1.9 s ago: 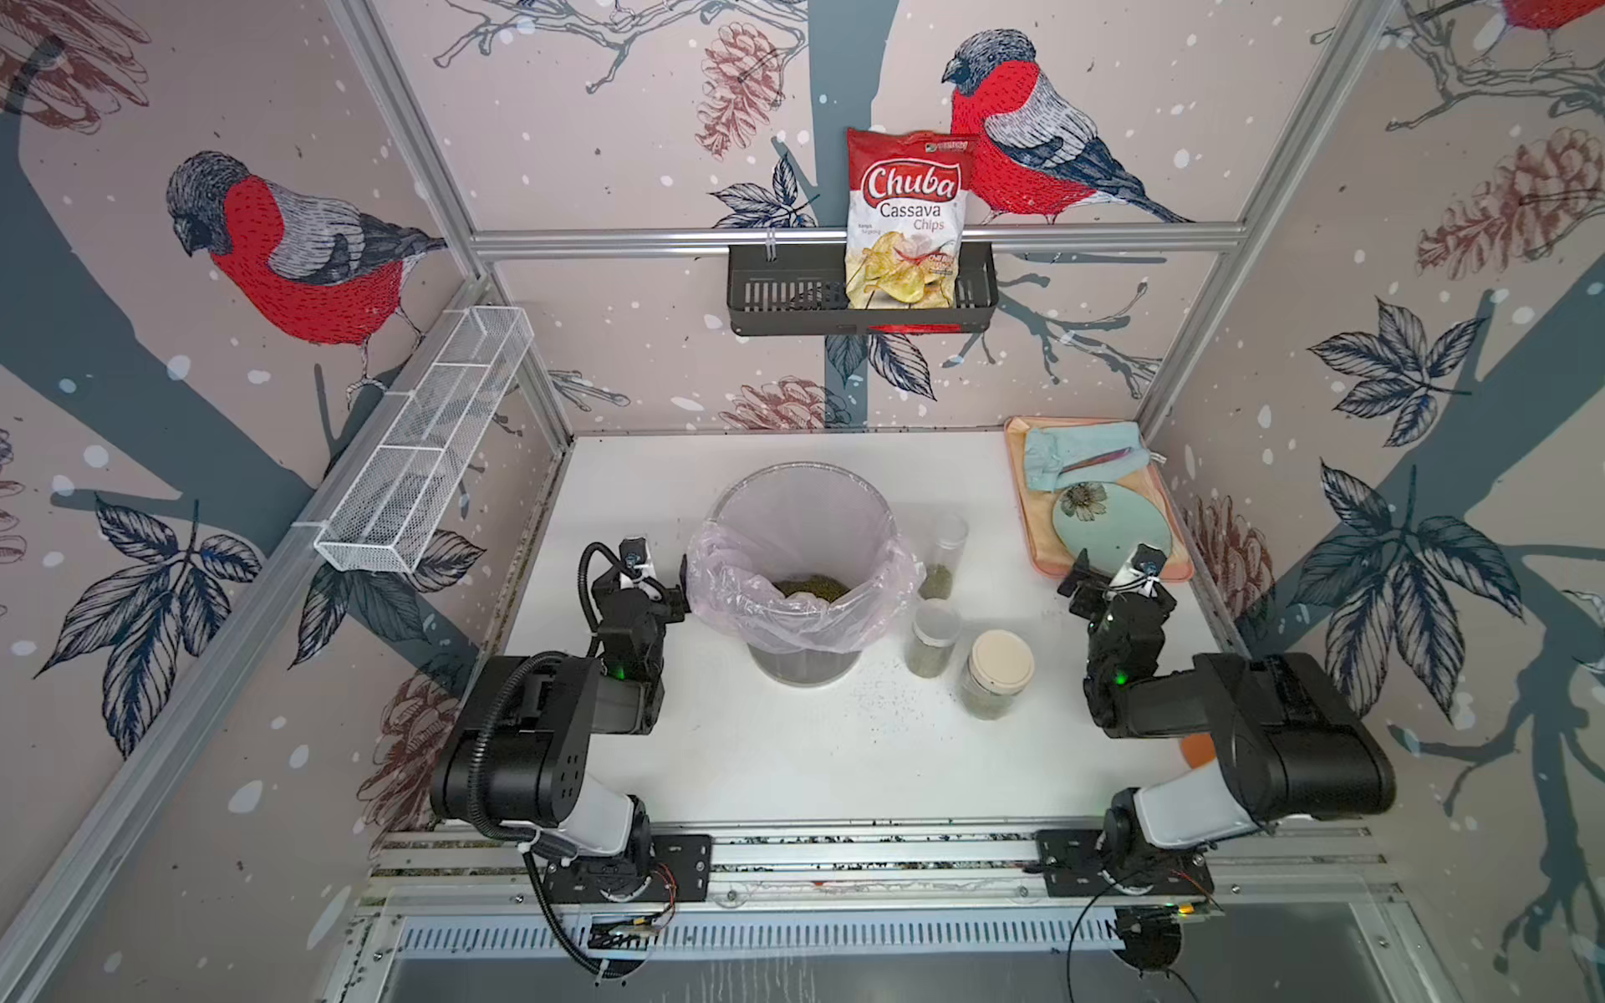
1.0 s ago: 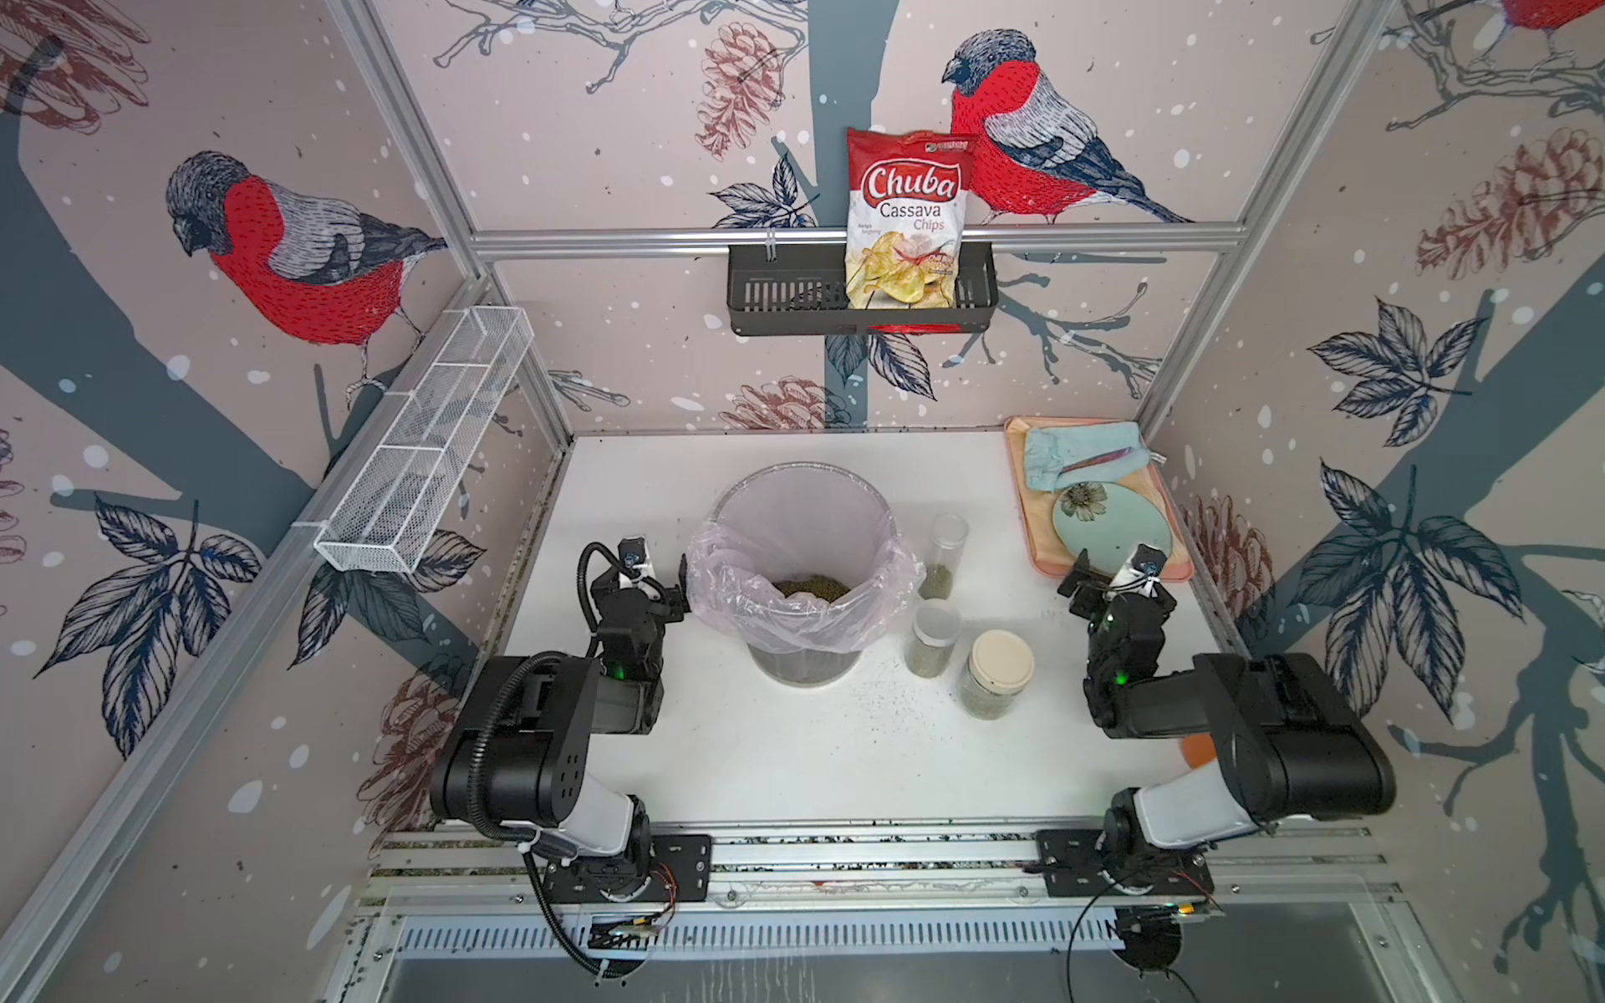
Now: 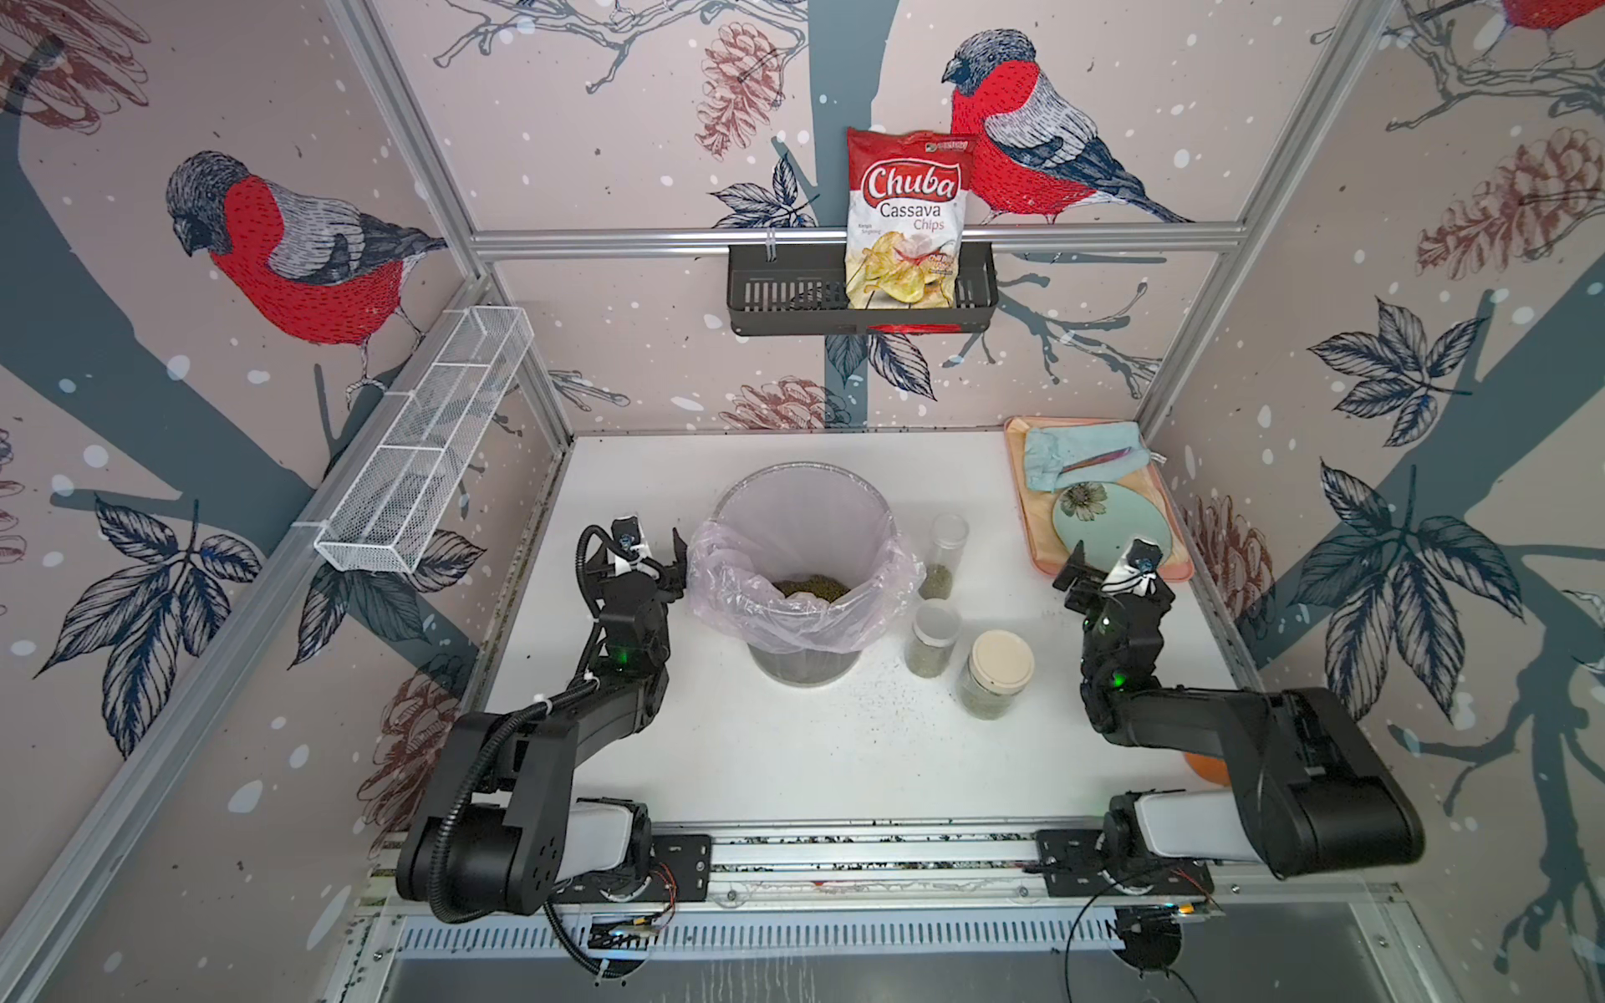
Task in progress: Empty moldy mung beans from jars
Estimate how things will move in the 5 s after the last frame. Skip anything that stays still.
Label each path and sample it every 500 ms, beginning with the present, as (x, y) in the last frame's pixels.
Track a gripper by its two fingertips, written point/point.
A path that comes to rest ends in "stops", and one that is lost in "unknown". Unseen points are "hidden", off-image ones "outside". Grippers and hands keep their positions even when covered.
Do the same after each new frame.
robot's left gripper: (605, 545)/(671, 532) (567, 544)/(630, 511) (522, 492)/(575, 440) (579, 412)/(646, 384) (604, 394)/(673, 381) (640, 375)/(712, 379) (671, 396)/(745, 405) (674, 420)/(746, 428) (666, 421)/(740, 428) (658, 425)/(731, 430) (650, 426)/(722, 428)
robot's right gripper: (1083, 544)/(1148, 567) (1108, 455)/(1169, 491) (1110, 426)/(1166, 468) (1092, 403)/(1148, 441) (1029, 384)/(1089, 409) (1049, 386)/(1105, 413) (990, 443)/(1042, 456) (928, 502)/(981, 503) (923, 519)/(976, 517) (922, 533)/(973, 530) (922, 541)/(969, 538)

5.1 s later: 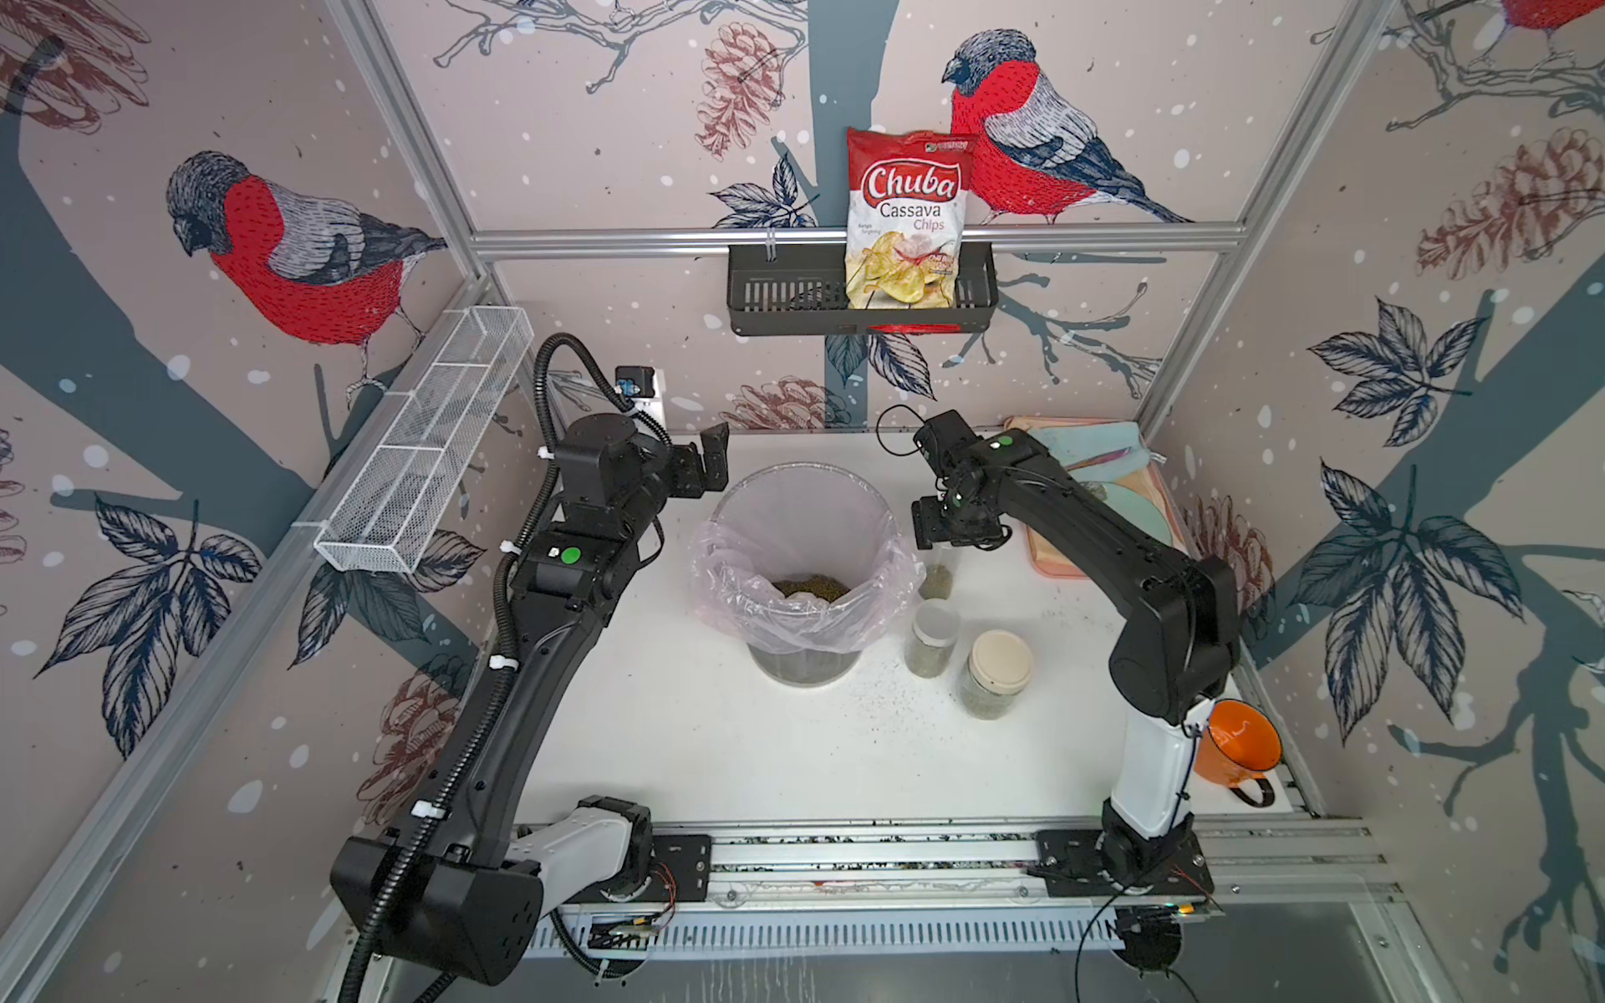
tall clear jar of mung beans: (943, 554) (943, 554) (946, 552) (958, 514) (976, 450) (964, 410) (923, 401) (883, 418) (851, 442) (823, 463) (812, 473)
clear round jar lid: hidden hidden hidden hidden (1013, 404) (1001, 395) (974, 390) (938, 405) (907, 426) (881, 446) (870, 456)
robot's left gripper: (649, 426)/(722, 428) (644, 426)/(717, 426) (639, 426)/(712, 425) (640, 426)/(713, 426) (681, 400)/(754, 413) (722, 412)/(787, 444) (756, 432)/(814, 480) (772, 455)/(817, 515) (770, 447)/(816, 510) (776, 447)/(821, 510) (788, 444)/(828, 502)
robot's right gripper: (922, 542)/(968, 538) (928, 543)/(964, 540) (933, 538)/(967, 536) (953, 507)/(988, 508) (999, 429)/(1036, 436) (987, 402)/(1020, 410) (948, 394)/(975, 398) (921, 408)/(945, 408) (884, 438)/(910, 434) (855, 458)/(882, 451) (851, 464)/(878, 456)

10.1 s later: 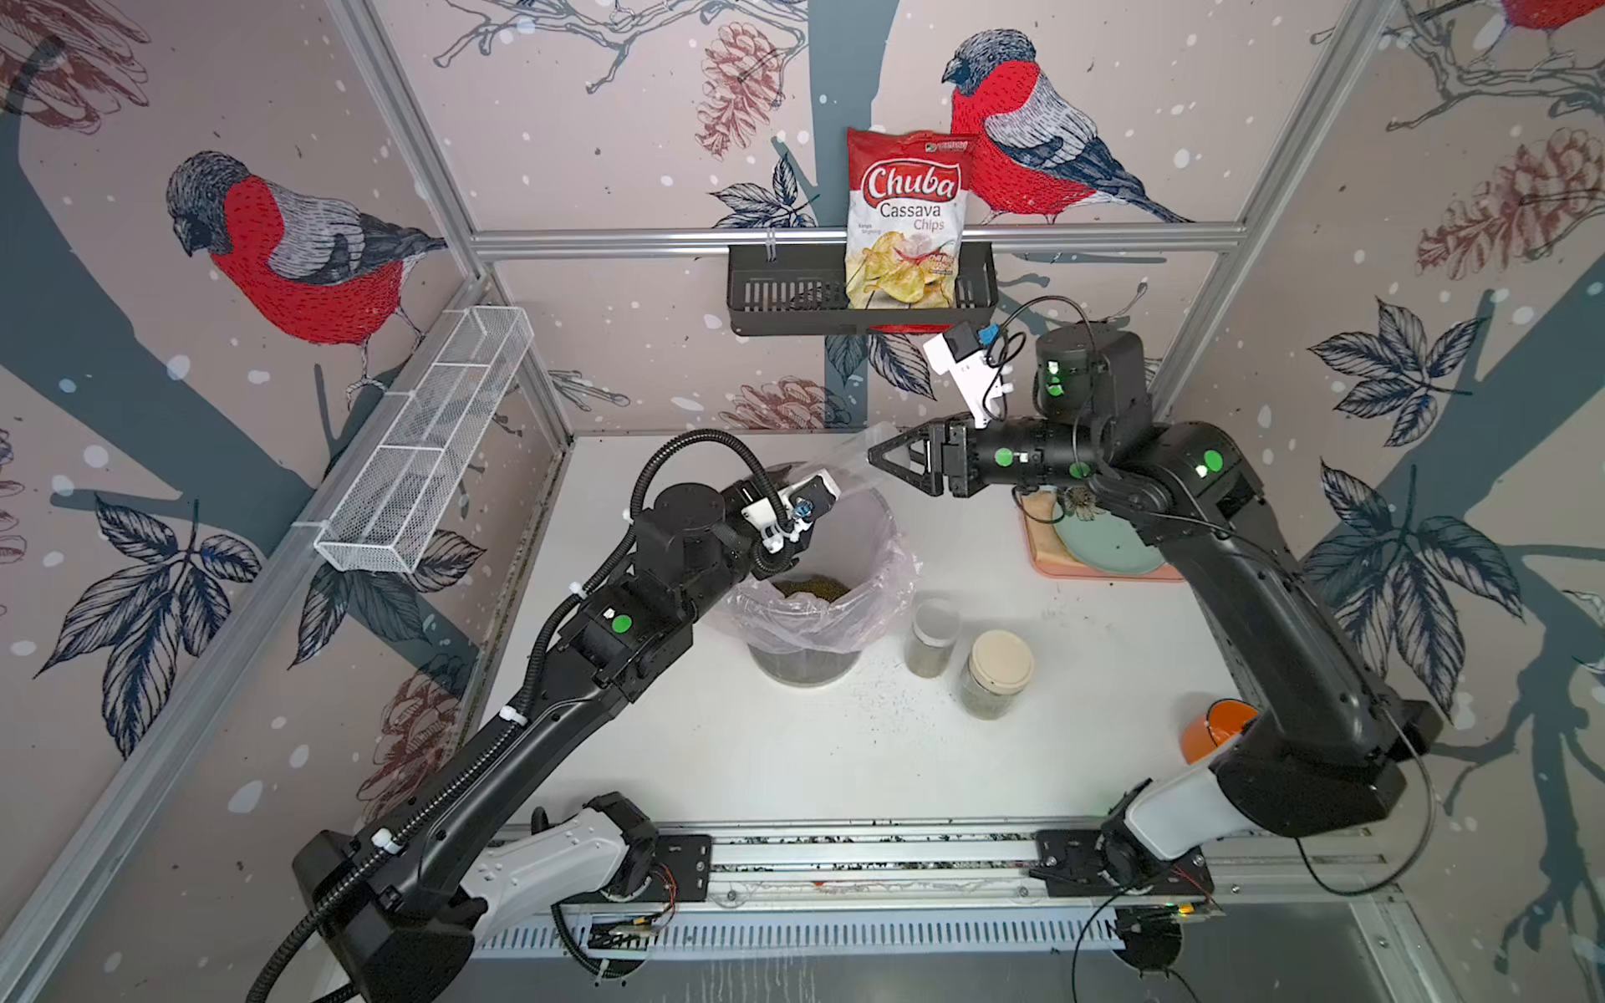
clear round jar lid: (885, 449) (888, 450) (893, 451) (899, 450) (907, 444) (926, 429) (930, 420) (948, 407) (979, 381) (983, 381) hidden
robot's right gripper: (872, 455)/(895, 447) (876, 456)/(899, 449) (880, 455)/(903, 448) (886, 457)/(909, 449) (895, 451)/(918, 442) (915, 431)/(938, 425) (918, 423)/(941, 418) (935, 408)/(960, 405) (970, 380)/(1000, 384) (972, 383)/(1005, 390) (976, 397)/(1010, 404)

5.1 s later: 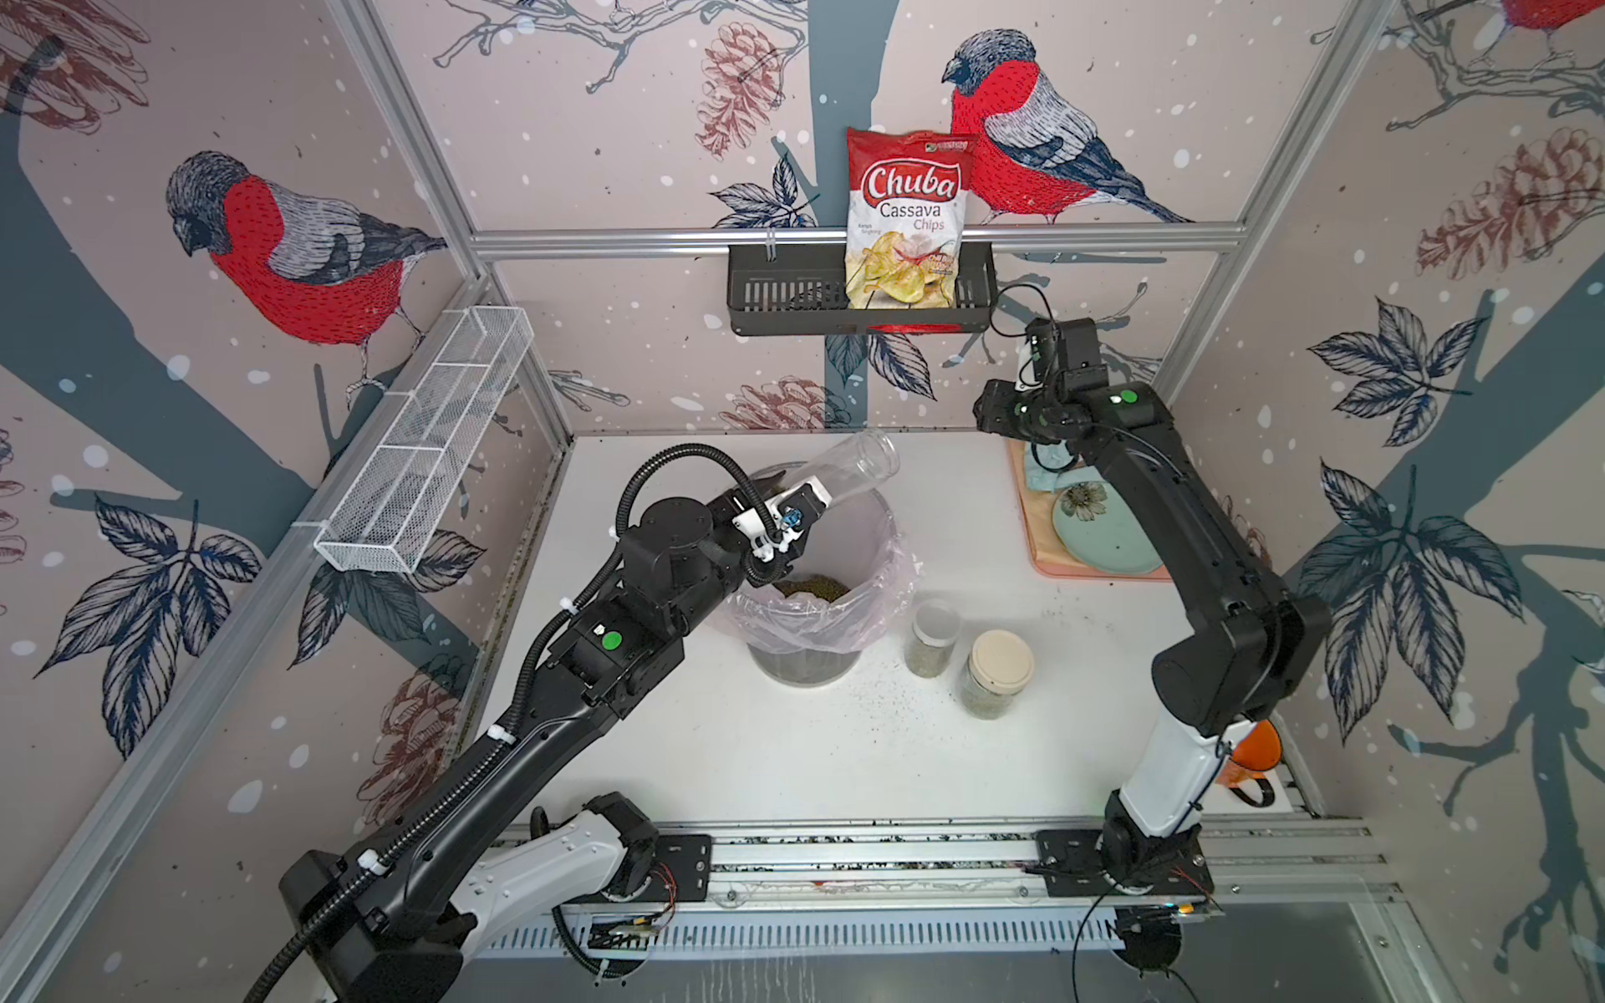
tall clear jar of mung beans: (835, 471) (835, 473) (835, 474) (836, 475) (837, 476) (835, 476) (836, 476) (838, 476) (834, 453) (819, 429) (770, 437)
robot's left gripper: (785, 474)/(811, 509) (785, 476)/(811, 511) (785, 476)/(811, 511) (786, 477)/(812, 512) (788, 479)/(813, 513) (786, 478)/(813, 513) (788, 478)/(813, 513) (787, 478)/(813, 513) (788, 468)/(815, 503) (763, 431)/(792, 463) (694, 447)/(724, 474)
robot's right gripper: (976, 408)/(1010, 415) (974, 437)/(1007, 443) (969, 468)/(999, 474) (966, 501)/(996, 507) (978, 534)/(1010, 539) (992, 568)/(1025, 573) (1025, 599)/(1059, 608) (1043, 627)/(1083, 640) (1054, 590)/(1103, 609) (1061, 499)/(1106, 520) (1021, 474)/(1065, 487)

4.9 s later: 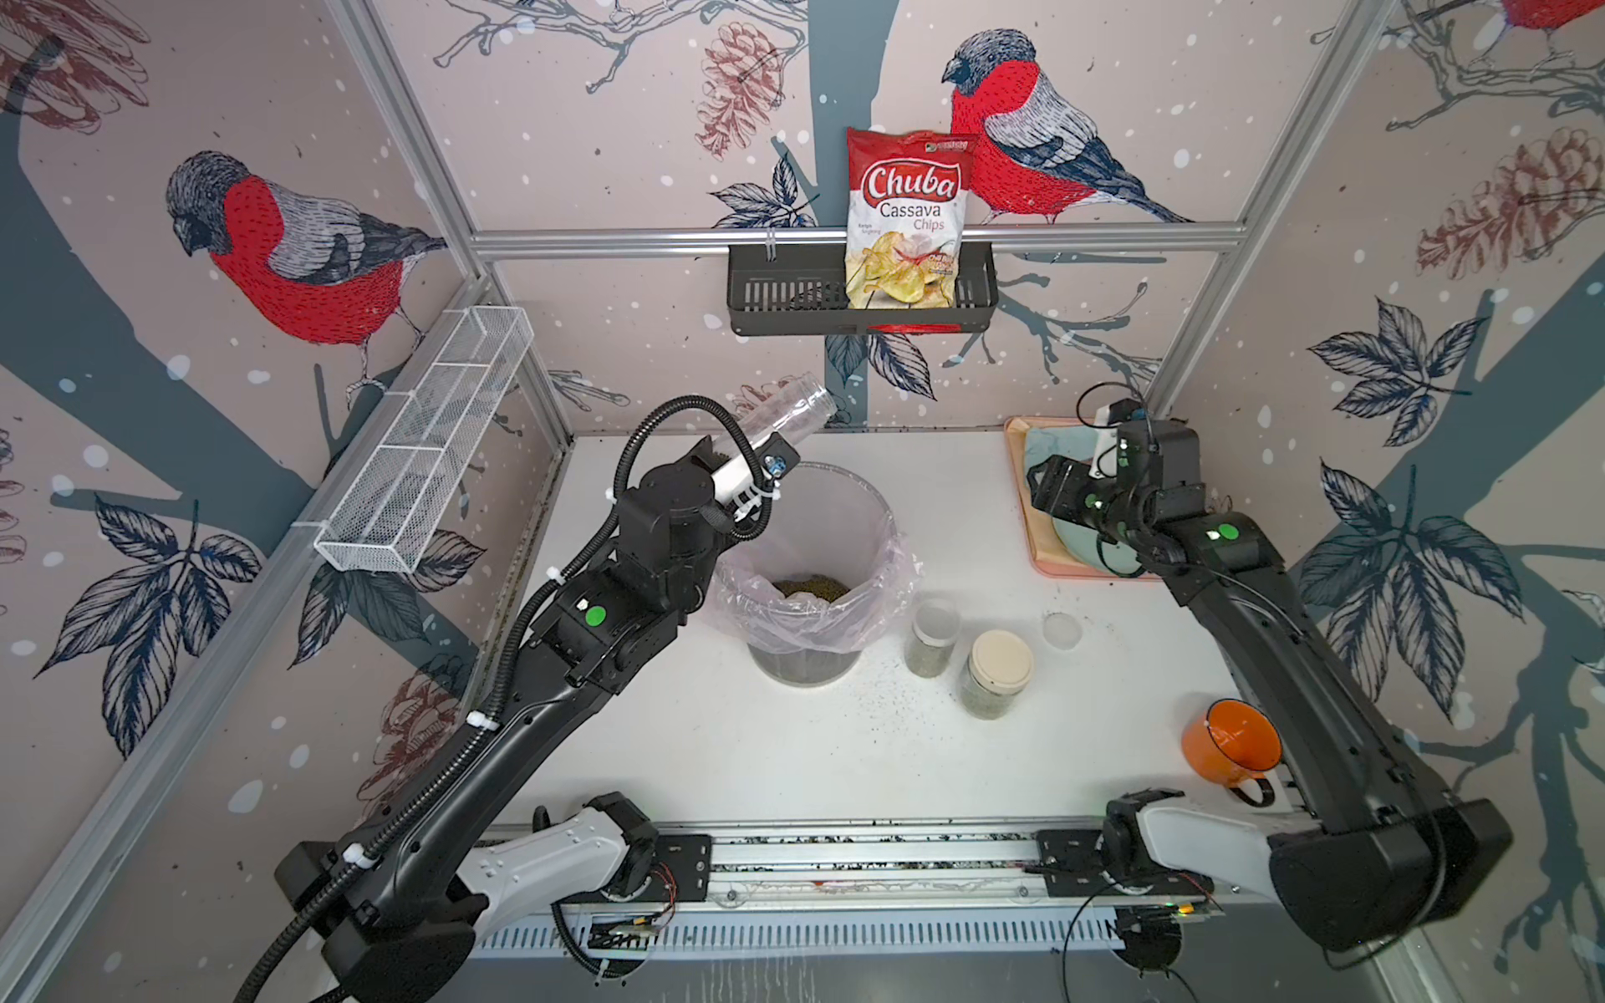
tall clear jar of mung beans: (775, 429) (750, 469) (732, 500) (732, 517) (739, 517) (745, 513) (750, 510) (763, 521) (771, 530) stops
robot's left gripper: (707, 440)/(737, 468) (680, 478)/(709, 507) (660, 496)/(681, 525) (666, 497)/(680, 527) (670, 493)/(677, 523) (682, 482)/(685, 512) (687, 478)/(685, 509) (707, 470)/(700, 502) (718, 476)/(709, 508) (717, 479)/(709, 511) (718, 490)/(708, 521)
robot's right gripper: (1030, 473)/(1074, 487) (1012, 476)/(1055, 487) (986, 464)/(1028, 472) (952, 456)/(996, 458) (918, 437)/(960, 431) (837, 413)/(861, 392) (820, 464)/(835, 434) (785, 485)/(795, 454) (773, 515)/(779, 482) (772, 539)/(778, 503) (764, 549)/(770, 512)

